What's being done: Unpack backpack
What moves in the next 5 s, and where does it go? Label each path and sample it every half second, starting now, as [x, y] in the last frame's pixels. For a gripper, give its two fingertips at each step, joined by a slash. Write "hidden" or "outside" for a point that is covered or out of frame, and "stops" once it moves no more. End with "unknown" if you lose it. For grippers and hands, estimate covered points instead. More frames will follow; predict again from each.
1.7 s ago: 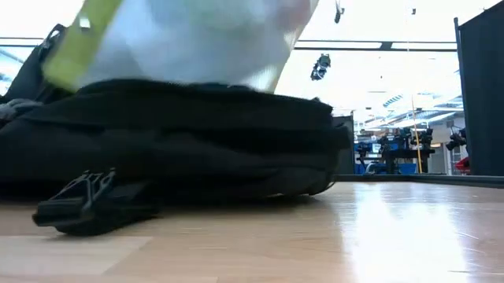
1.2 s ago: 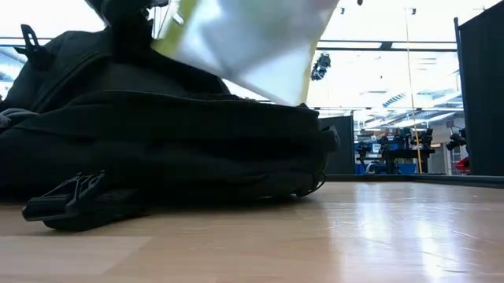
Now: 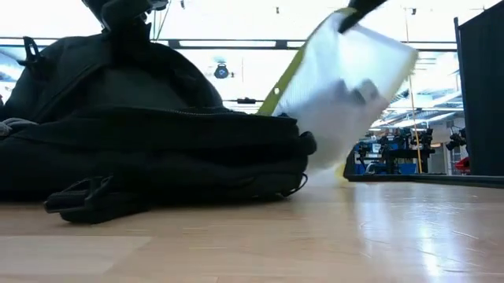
black backpack: [142, 130] [140, 132] [140, 132] [140, 132] [154, 119] [161, 116] [170, 115] [187, 108] [200, 105] [201, 110] [191, 115]
white mesh pouch with yellow trim: [331, 101] [390, 164] [388, 169] [386, 174] [387, 172] [391, 173] [395, 173] [398, 170] [402, 171] [406, 174] [408, 175]
left gripper: [127, 61]/[135, 60] [128, 61]/[135, 60] [128, 61]/[135, 60] [128, 61]/[135, 60] [153, 27]/[161, 25] [169, 20]/[176, 19] [174, 28]/[182, 26] outside outside outside outside
right gripper: [339, 31]/[344, 32] [447, 141]/[455, 140] [404, 108]/[410, 108] [361, 75]/[365, 75] [247, 81]/[256, 84] [171, 100]/[185, 107] [144, 116]/[161, 124] [150, 112]/[169, 120] [157, 108]/[175, 116] [160, 98]/[175, 106] [156, 78]/[168, 85]

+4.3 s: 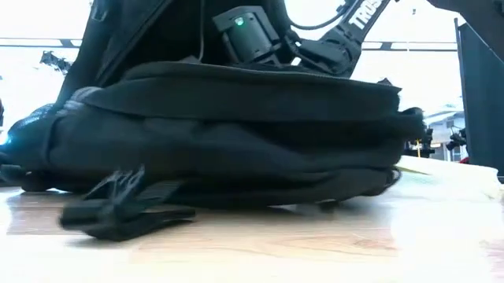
black backpack: [205, 108] [195, 113] [185, 119] [171, 123] [146, 126] [145, 125] [142, 119] [125, 115] [104, 111] [83, 107] [84, 106]
white USB cable: hidden hidden hidden [201, 69] [318, 53] [384, 133] [424, 170] [432, 177] stops
right gripper: [161, 106]/[177, 114] [158, 86]/[171, 93] [154, 66]/[164, 72] [175, 18]/[184, 24] outside outside [276, 8]/[279, 13] outside outside outside outside

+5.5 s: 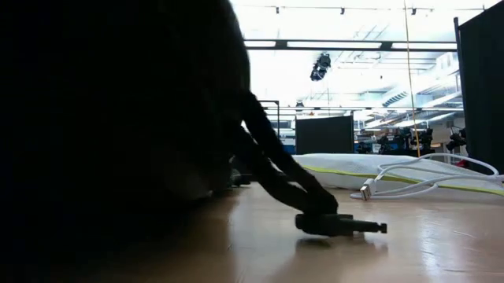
black backpack: [91, 106] [128, 102] [165, 98] [185, 79] [154, 83] [148, 85] [146, 94] [145, 112] [142, 116] [139, 119] [138, 122]
right gripper: outside outside outside outside outside [177, 76]/[193, 88] [176, 91]/[191, 103] [173, 114]/[190, 125] [173, 123]/[191, 134] [173, 132]/[192, 143] [170, 134]/[190, 144]

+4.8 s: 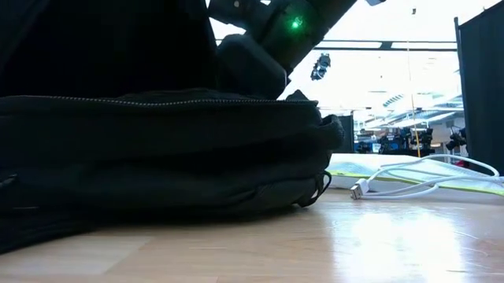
black backpack: [138, 122] [137, 122] [136, 122] [135, 122] [134, 121] [132, 117] [131, 114] [134, 122] [133, 122] [126, 124] [116, 124]
right gripper: [173, 138]/[193, 148] [164, 128]/[183, 138] [155, 118]/[175, 128] [150, 107]/[170, 118] [146, 97]/[165, 109] [146, 94]/[165, 105] [146, 93]/[166, 105] [151, 96]/[170, 107] [158, 104]/[175, 114] [165, 115]/[182, 125] [166, 115]/[181, 124]

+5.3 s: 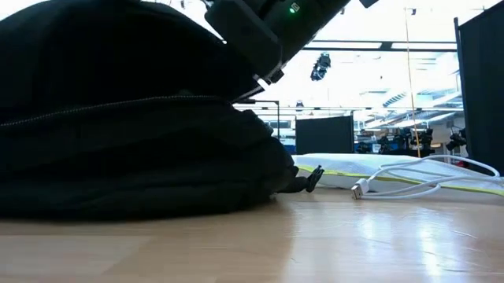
black backpack: [114, 119] [110, 130] [110, 119] [110, 120] [110, 121] [111, 128] [113, 139] [117, 152] [126, 163] [135, 159] [143, 149]
left gripper: [102, 28]/[112, 26] [121, 67]/[132, 61] [112, 28]/[122, 25] [104, 43]/[115, 40] [95, 59]/[108, 55] [94, 80]/[107, 75] [98, 104]/[110, 99] [116, 127]/[130, 123] [101, 146]/[115, 143] [105, 127]/[125, 124] [120, 89]/[146, 86]
right gripper: [156, 106]/[172, 116] [106, 67]/[121, 76] [102, 63]/[117, 72] [109, 73]/[123, 82] [116, 83]/[130, 92] [131, 90]/[145, 99] [153, 96]/[165, 104] [189, 118]/[200, 125] [225, 157]/[237, 162] [228, 167]/[240, 172] [221, 168]/[233, 173]

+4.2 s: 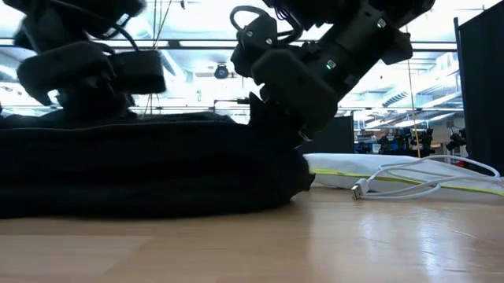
black backpack: [130, 165] [138, 155] [146, 145] [154, 135] [152, 133] [154, 145] [159, 155] [171, 160] [185, 165] [189, 167] [189, 167]
white mesh pouch with yellow trim: [397, 175] [397, 175] [397, 175] [397, 175] [397, 175] [397, 175] [397, 175] [398, 175] [403, 175] [407, 175] [408, 175]
white USB cable: [432, 177] [432, 177] [432, 177] [432, 177] [432, 177] [432, 177] [432, 177] [432, 177] [438, 178] [442, 179] [444, 179]
left gripper: [97, 149]/[112, 147] [111, 112]/[133, 109] [125, 74]/[155, 70] [139, 37]/[176, 32] [137, 55]/[157, 53] [139, 106]/[163, 102] [145, 144]/[168, 140] [153, 152]/[171, 150] [159, 155]/[177, 153] stops
right gripper: [232, 167]/[244, 171] [225, 167]/[237, 172] [218, 168]/[230, 173] [211, 169]/[223, 175] [211, 168]/[223, 174] [211, 168]/[222, 174] [213, 169]/[225, 175] [225, 168]/[238, 173] [237, 149]/[251, 154] [244, 161]/[260, 166] [236, 176]/[254, 182]

